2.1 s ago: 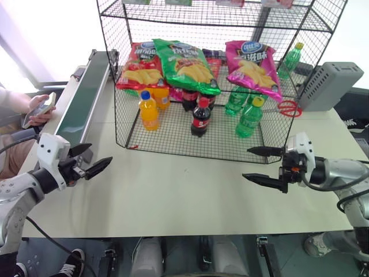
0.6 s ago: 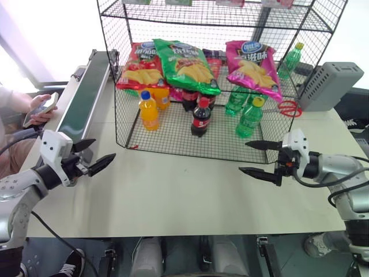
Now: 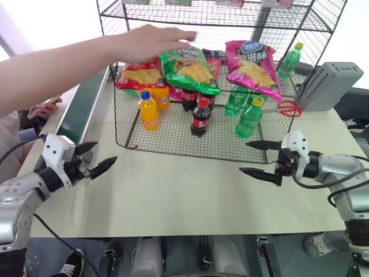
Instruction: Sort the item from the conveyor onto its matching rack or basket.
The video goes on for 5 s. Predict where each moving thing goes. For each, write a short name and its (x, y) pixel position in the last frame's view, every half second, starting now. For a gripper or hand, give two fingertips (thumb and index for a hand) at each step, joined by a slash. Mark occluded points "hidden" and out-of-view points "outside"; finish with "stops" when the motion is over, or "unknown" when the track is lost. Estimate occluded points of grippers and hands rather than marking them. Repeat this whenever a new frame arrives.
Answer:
pink chip bag: (253, 68) (254, 69) (172, 69) (63, 55) (87, 41) (99, 62) (93, 69) (82, 87) (75, 108) (64, 132) (52, 157)
left gripper: (98, 142)/(118, 156) (99, 145)/(118, 159) (100, 144)/(119, 158) (100, 144)/(119, 159) (100, 146)/(119, 161) (97, 151)/(116, 164) (92, 158)/(111, 168) (67, 159)/(91, 172) (49, 163)/(72, 181) (36, 167)/(56, 188) (27, 170)/(44, 192)
right gripper: (245, 144)/(239, 168) (245, 144)/(239, 168) (244, 146)/(238, 170) (243, 146)/(238, 170) (242, 146)/(237, 171) (239, 146)/(234, 170) (232, 145)/(228, 169) (203, 141)/(199, 166) (190, 146)/(187, 171) (183, 149)/(181, 175) (178, 151)/(175, 178)
hand on the left: (53, 92)/(62, 100) outside (52, 96)/(61, 104) outside (39, 95)/(47, 108) (37, 98)/(46, 108) (36, 99)/(44, 107) (47, 91)/(54, 103) (50, 91)/(56, 102) (48, 92)/(54, 104) (47, 93)/(54, 104)
hand on the right: (170, 36)/(196, 33) (222, 51)/(245, 50) (179, 38)/(188, 24) (45, 19)/(48, 8) (76, 33)/(80, 27) (107, 56)/(111, 49) (105, 51)/(110, 43) outside (26, 145)/(33, 142) (24, 145)/(31, 143) (23, 145)/(30, 144)

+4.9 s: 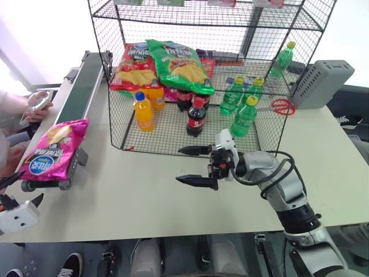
pink chip bag: (55, 151) (53, 149) (54, 140) (95, 149) (137, 148) (174, 135) (221, 102) (267, 68) (272, 57) (260, 54) (248, 62)
left gripper: (25, 171)/(44, 193) (40, 163)/(53, 176) (58, 155)/(63, 155) (99, 161)/(103, 158) (133, 159)/(136, 159) (147, 153)/(151, 156) (146, 142)/(152, 151) (144, 130)/(153, 145) (147, 127)/(157, 146) (147, 128)/(158, 150) (145, 130)/(157, 151)
right gripper: (178, 151)/(175, 178) (180, 148)/(178, 175) (184, 145)/(182, 172) (193, 147)/(194, 171) (200, 153)/(203, 177) (213, 148)/(216, 168) (243, 124)/(243, 137) (272, 100)/(270, 106) (280, 83)/(279, 84) (283, 72)/(285, 68) (266, 77)/(270, 68)

